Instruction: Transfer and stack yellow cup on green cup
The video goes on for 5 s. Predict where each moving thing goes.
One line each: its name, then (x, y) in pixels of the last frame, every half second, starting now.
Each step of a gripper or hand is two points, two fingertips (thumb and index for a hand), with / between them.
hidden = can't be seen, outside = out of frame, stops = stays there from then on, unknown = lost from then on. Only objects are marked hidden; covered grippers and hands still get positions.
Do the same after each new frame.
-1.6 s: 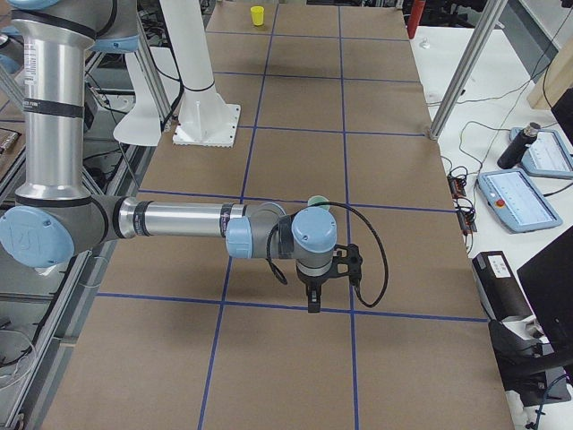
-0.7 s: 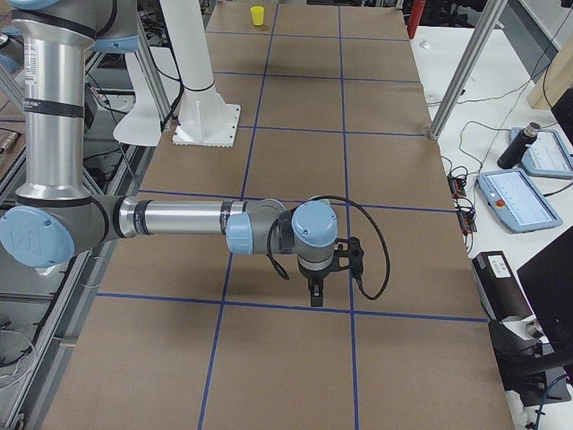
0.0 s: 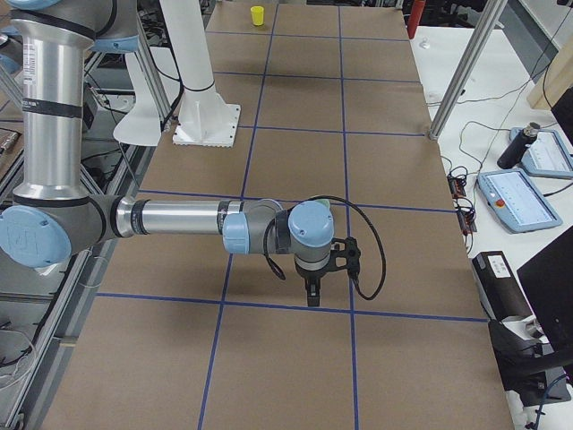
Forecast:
human hand: outside outside outside outside outside (558, 26)/(551, 18) (552, 28)/(544, 21) (549, 30)/(542, 23) (546, 31)/(540, 25) stops
robot's left gripper: outside outside outside outside outside/(283, 2) outside/(277, 5) (260, 4)/(275, 8) (260, 8)/(275, 10) (257, 10)/(271, 12) (252, 14)/(266, 15) (250, 13)/(264, 13)
robot's right gripper: (311, 265)/(313, 297) (312, 260)/(314, 292) (309, 258)/(312, 290) (309, 258)/(310, 290) (303, 261)/(305, 293) (302, 259)/(303, 291) (303, 255)/(305, 287) (302, 250)/(304, 282) stops

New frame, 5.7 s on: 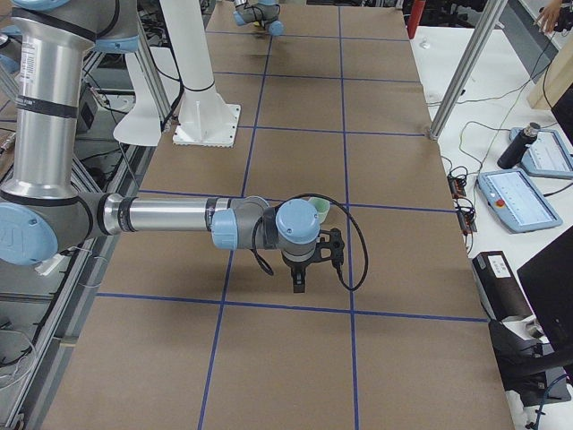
yellow cup: hidden hidden hidden hidden hidden hidden hidden hidden (357, 31) (356, 44) (334, 62)
robot's left gripper: (250, 12)/(263, 12) (251, 14)/(264, 13) (251, 13)/(263, 12) (250, 5)/(260, 6) outside outside outside outside/(351, 7) (354, 28)/(361, 36) (356, 42)/(358, 49) (346, 57)/(341, 64)
robot's right gripper: (297, 251)/(298, 283) (296, 252)/(298, 283) (296, 252)/(297, 283) (295, 252)/(297, 284) (293, 253)/(293, 284) (293, 250)/(294, 281) (296, 246)/(296, 278) (298, 243)/(298, 275) (299, 243)/(298, 274) (304, 238)/(304, 269) (308, 230)/(309, 260)

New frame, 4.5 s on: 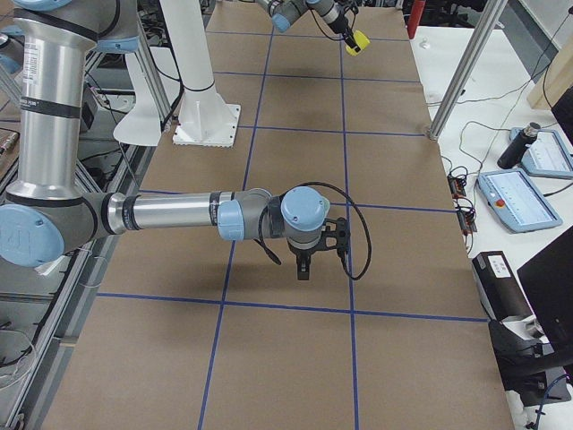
yellow cup: (357, 43) (336, 61) (315, 78) (308, 82) (301, 86) (299, 87) hidden hidden hidden hidden hidden
robot's left gripper: (356, 41)/(358, 49) (347, 56)/(342, 63) (320, 79)/(309, 83) (305, 85)/(291, 85) (304, 90)/(291, 90) (305, 92)/(291, 92) (303, 94)/(289, 93) (299, 97)/(285, 96) (296, 98)/(282, 97) stops
robot's right gripper: (304, 239)/(303, 270) (308, 230)/(309, 261) (314, 215)/(315, 245) (322, 196)/(324, 224) (332, 142)/(334, 167) (327, 110)/(327, 133) (314, 97)/(314, 119) (305, 91)/(305, 113) (300, 92)/(301, 113) (296, 92)/(297, 113) (294, 94)/(294, 113)

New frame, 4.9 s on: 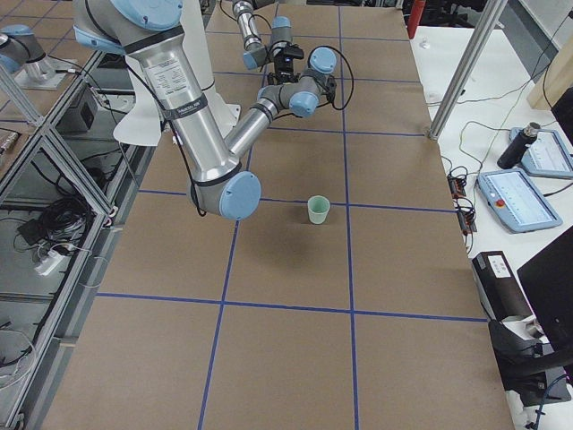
robot's right gripper: (294, 93)/(295, 113) (293, 97)/(294, 111) (292, 101)/(293, 107) (292, 100)/(292, 106) (290, 100)/(290, 106) (290, 101)/(290, 105) (290, 101)/(290, 104) (291, 102)/(291, 104) (292, 103)/(292, 104) (296, 104)/(296, 105) (297, 107)/(297, 108)

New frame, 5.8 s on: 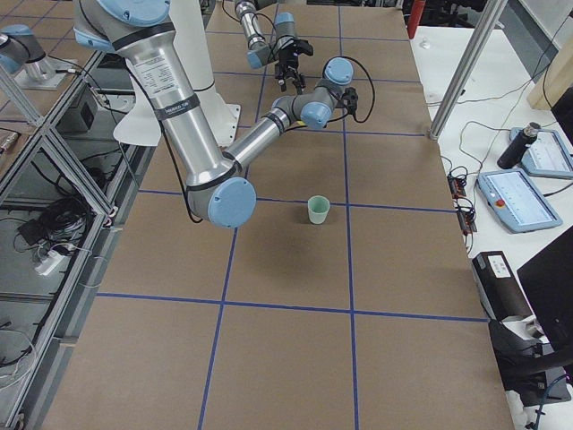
yellow cup: (304, 113) (325, 121) (345, 129) (350, 150) (342, 176) (334, 179) (327, 183) (320, 188) (321, 192) (322, 196) (324, 196)
robot's left gripper: (301, 94)/(286, 88) (320, 88)/(307, 86) (334, 81)/(323, 82) (338, 75)/(329, 78) (344, 65)/(338, 69) (347, 54)/(341, 59) stops
robot's right gripper: (321, 122)/(321, 123) (340, 127)/(341, 128) (358, 136)/(358, 137) (357, 157)/(358, 159) (348, 179)/(349, 180) (340, 186)/(340, 187) (330, 185)/(330, 187) (324, 191)/(324, 193) (325, 194)/(325, 196) (327, 199)/(327, 200) (329, 200)/(329, 201)

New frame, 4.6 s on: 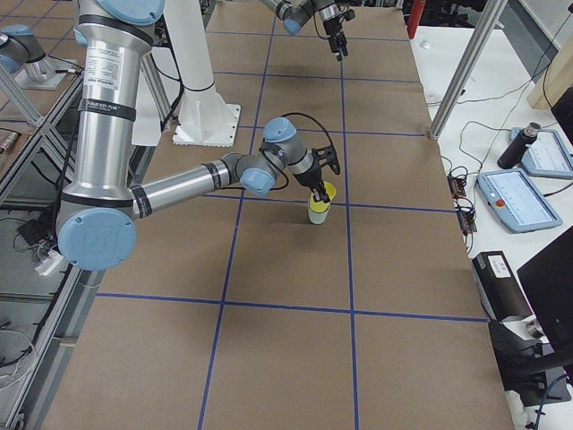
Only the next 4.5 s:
robot's left gripper: (346, 54)/(340, 59) (346, 54)/(340, 59) (346, 54)/(340, 59) (346, 55)/(340, 59) (346, 55)/(340, 59) (346, 55)/(340, 59) (346, 55)/(340, 59) (346, 55)/(340, 59) (347, 53)/(341, 58) (356, 33)/(350, 39)
robot's right gripper: (327, 199)/(327, 201) (329, 199)/(329, 201) (329, 198)/(330, 199) (329, 199)/(329, 200) (329, 199)/(329, 200) (328, 200)/(329, 201) (328, 200)/(328, 202) (328, 200)/(328, 202) (326, 190)/(329, 206) (324, 182)/(328, 203)

